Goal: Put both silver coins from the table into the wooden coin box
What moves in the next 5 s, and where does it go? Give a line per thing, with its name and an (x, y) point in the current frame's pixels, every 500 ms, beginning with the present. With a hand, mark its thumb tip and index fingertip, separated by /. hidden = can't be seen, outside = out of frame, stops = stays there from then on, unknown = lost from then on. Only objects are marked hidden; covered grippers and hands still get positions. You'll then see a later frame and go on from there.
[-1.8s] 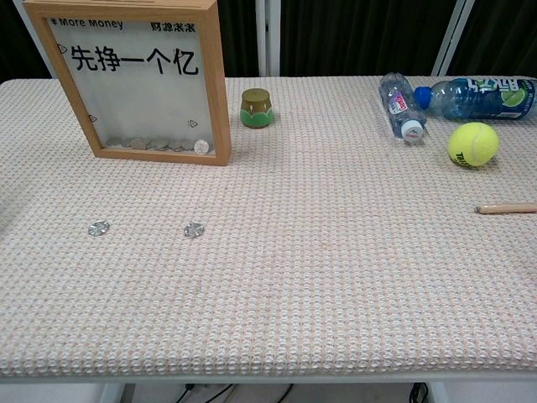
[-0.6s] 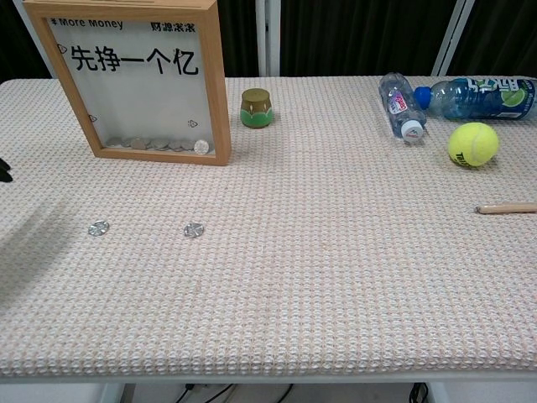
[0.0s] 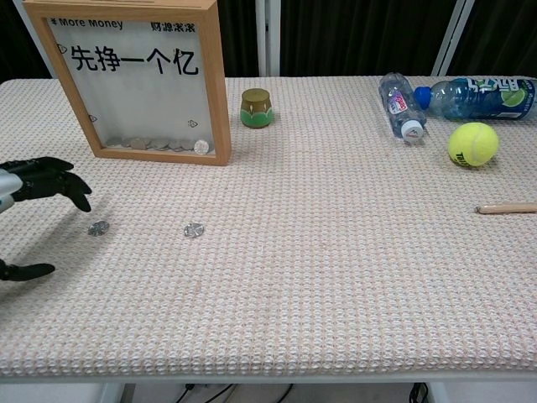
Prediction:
silver coin: (98, 228) (98, 228) (98, 228) (98, 228) (99, 227) (99, 226) (99, 225) (99, 224) (101, 222) (95, 212) hidden
black and silver robot hand: (54, 268)/(89, 210) (73, 255)/(100, 219) (77, 249)/(97, 220) (83, 244)/(103, 221) (88, 241)/(107, 223) (92, 236)/(107, 222) (95, 230)/(103, 216) (96, 227)/(99, 215) (99, 223)/(100, 217) (93, 212)/(94, 208) outside

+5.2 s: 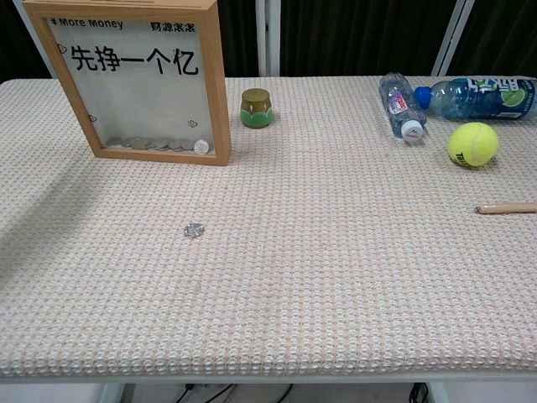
silver coin: hidden hidden (100, 1) hidden hidden hidden (159, 144) stops
black and silver robot hand: outside outside (94, 0)/(97, 0) outside (114, 0)/(116, 0) (114, 0)/(116, 0) outside outside (35, 213)/(56, 181) (130, 248)/(152, 214) (156, 249)/(179, 212)

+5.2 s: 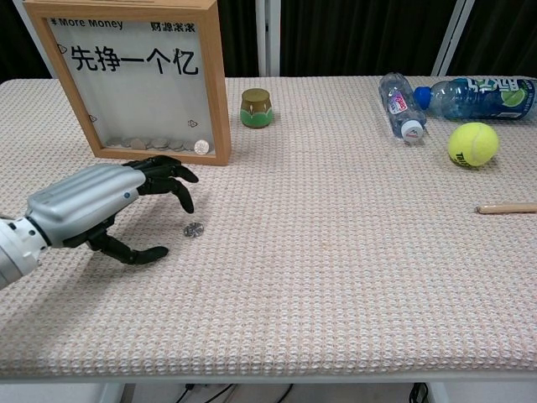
silver coin: (194, 230) (194, 230) (194, 231) (194, 231) (196, 232) (196, 228) (196, 230) (196, 230) (192, 223) (125, 161) hidden
black and silver robot hand: (167, 250)/(190, 212) (175, 244)/(196, 219) (181, 243)/(200, 226) (185, 238)/(202, 229) (190, 236)/(204, 231) (194, 231)/(201, 228) (194, 233)/(198, 225) (196, 233)/(195, 225) (194, 226)/(191, 221) (125, 164)/(122, 158) outside

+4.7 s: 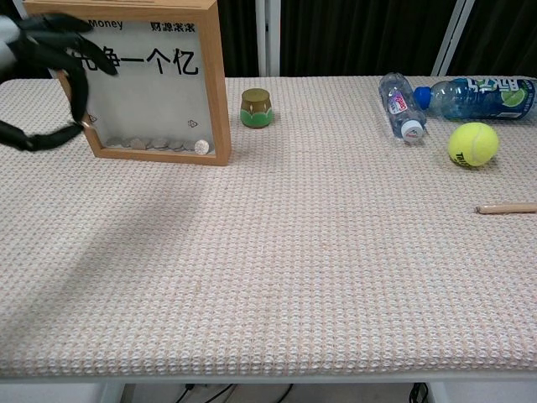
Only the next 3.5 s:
silver coin: (83, 124) hidden hidden hidden hidden hidden hidden (145, 86)
robot's left hand: (86, 92) outside outside outside outside outside outside outside

